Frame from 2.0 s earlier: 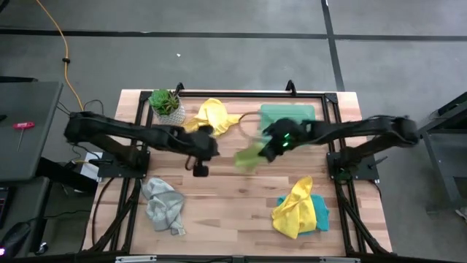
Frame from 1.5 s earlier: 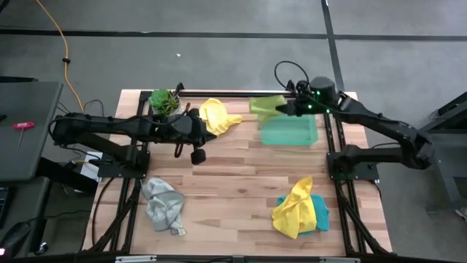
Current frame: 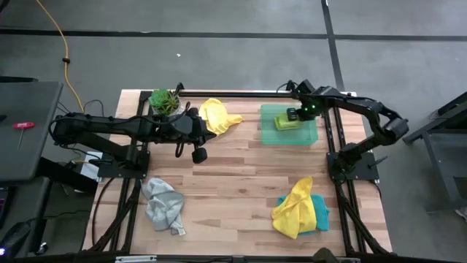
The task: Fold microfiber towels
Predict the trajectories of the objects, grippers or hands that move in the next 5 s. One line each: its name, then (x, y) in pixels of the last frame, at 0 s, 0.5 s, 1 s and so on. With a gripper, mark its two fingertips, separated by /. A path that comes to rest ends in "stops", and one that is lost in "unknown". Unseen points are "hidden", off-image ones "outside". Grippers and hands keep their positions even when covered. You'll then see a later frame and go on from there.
robot's left gripper: (216, 135)/(216, 135) (216, 135)/(216, 135) (216, 135)/(216, 135) (216, 135)/(216, 135) (216, 135)/(216, 135) (216, 134)/(216, 135) (215, 141)/(215, 142) (214, 148)/(214, 148) stops
robot's right gripper: (300, 120)/(300, 120) (301, 118)/(304, 119) (300, 104)/(309, 105) (281, 122)/(281, 122) (283, 127)/(283, 127) (281, 120)/(281, 120) (266, 137)/(266, 137) (270, 151)/(270, 151) (307, 179)/(314, 174) (303, 181)/(310, 177) (294, 172)/(294, 172)

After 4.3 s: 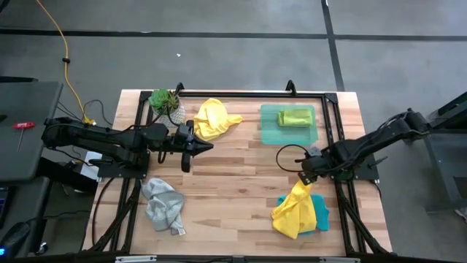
yellow microfiber towel: (295, 209) (295, 209) (290, 204) (283, 198) (277, 191) (276, 190) (273, 187) (267, 179) (233, 151) (228, 129) (228, 133)
robot's left gripper: (214, 146)/(214, 147) (214, 146)/(214, 146) (214, 145)/(214, 145) (216, 151)/(216, 152) (238, 178)/(239, 186) (245, 183)/(247, 192) (244, 187)/(245, 192) (238, 176)/(238, 176) (213, 137)/(213, 137) (198, 101)/(198, 101) (191, 112)/(191, 112)
robot's right gripper: (308, 178)/(315, 174) (303, 178)/(306, 176) (277, 151)/(277, 150) (260, 149)/(260, 149) (260, 151)/(260, 151) (259, 151)/(259, 151) (259, 152)/(259, 152) (260, 145)/(260, 145) (264, 127)/(264, 127) (272, 117)/(272, 117) (276, 130)/(276, 130)

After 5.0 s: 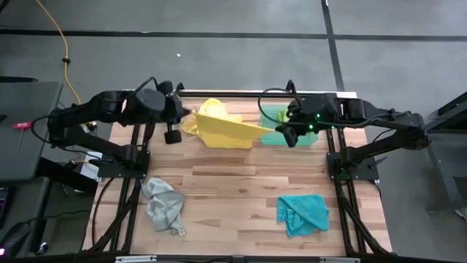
yellow microfiber towel: (228, 133) (219, 154) (213, 167) (211, 167) (210, 167) (209, 167) (209, 167) (215, 162) (226, 149) (234, 120) (237, 111)
robot's left gripper: (191, 112)/(191, 112) (190, 168)/(190, 168) (194, 197)/(194, 197) (196, 202)/(196, 202) (196, 201)/(196, 201) (196, 200)/(196, 200) (196, 200)/(196, 200) (199, 189)/(199, 189) (209, 144)/(209, 144) (203, 88)/(203, 88) (193, 83)/(193, 83)
robot's right gripper: (276, 130)/(276, 130) (275, 164)/(275, 164) (255, 177)/(255, 176) (232, 173)/(232, 164) (229, 168)/(227, 159) (228, 169)/(226, 161) (226, 166)/(225, 162) (233, 156)/(233, 155) (259, 139)/(259, 139) (278, 107)/(278, 107) (281, 104)/(281, 104)

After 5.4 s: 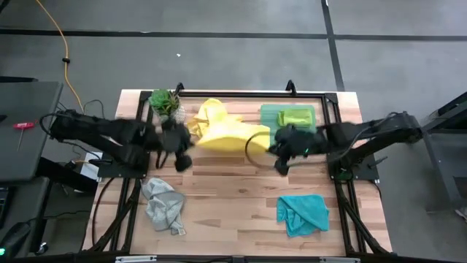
yellow microfiber towel: (231, 137) (231, 167) (233, 186) (234, 183) (234, 178) (233, 174) stops
robot's left gripper: (195, 145)/(195, 145) (193, 192)/(193, 192) (192, 223)/(192, 223) (201, 196)/(201, 196) (203, 165)/(203, 165) (203, 154)/(203, 154) (201, 150)/(202, 152) (198, 141)/(201, 146) (203, 166)/(204, 173) (202, 180)/(200, 189) (203, 184)/(202, 192)
robot's right gripper: (266, 152)/(266, 152) (267, 199)/(267, 199) (274, 222)/(274, 222) (270, 199)/(270, 199) (271, 171)/(271, 171) (270, 167)/(270, 167) (270, 165)/(270, 164) (273, 167)/(277, 159) (280, 181)/(284, 172) (271, 186)/(274, 177) (267, 186)/(270, 177)

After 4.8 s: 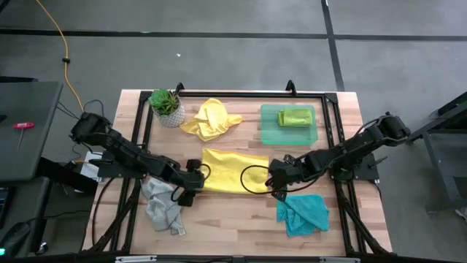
yellow microfiber towel: (233, 172) (233, 172) (233, 173) (233, 172) (234, 168) (234, 163) (231, 138) (227, 158) (226, 178) stops
robot's left gripper: (203, 183)/(202, 192) (203, 186)/(202, 189) (202, 187)/(202, 187) (201, 193)/(201, 193) (203, 184)/(203, 184) (200, 155)/(200, 155) (195, 129)/(195, 129) (191, 167)/(191, 167) (193, 199)/(193, 199) (199, 187)/(199, 187) (201, 170)/(201, 170)
robot's right gripper: (270, 186)/(274, 176) (259, 193)/(259, 183) (262, 198)/(262, 188) (265, 195)/(265, 194) (266, 187)/(266, 187) (267, 158)/(267, 158) (266, 133)/(266, 133) (260, 171)/(260, 171) (261, 202)/(261, 202) (263, 193)/(263, 193) (263, 179)/(263, 179)

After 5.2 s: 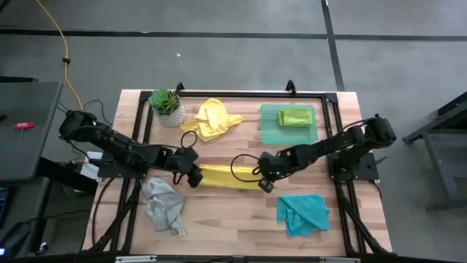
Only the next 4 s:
yellow microfiber towel: (229, 177) (229, 177) (230, 176) (231, 176) (232, 176) (234, 176) (237, 177) (240, 177) (243, 177)
robot's left gripper: (201, 170)/(201, 170) (200, 169)/(201, 170) (198, 163)/(200, 167) (193, 151)/(196, 157) (203, 164)/(204, 171) (215, 171)/(215, 178) (220, 175)/(221, 182) (224, 175)/(225, 182) (224, 175)/(226, 182)
robot's right gripper: (265, 176)/(265, 176) (264, 176)/(264, 176) (265, 178)/(268, 172) (272, 173)/(277, 164) (268, 181)/(274, 177) (266, 182)/(273, 180) (261, 179)/(268, 180) stops

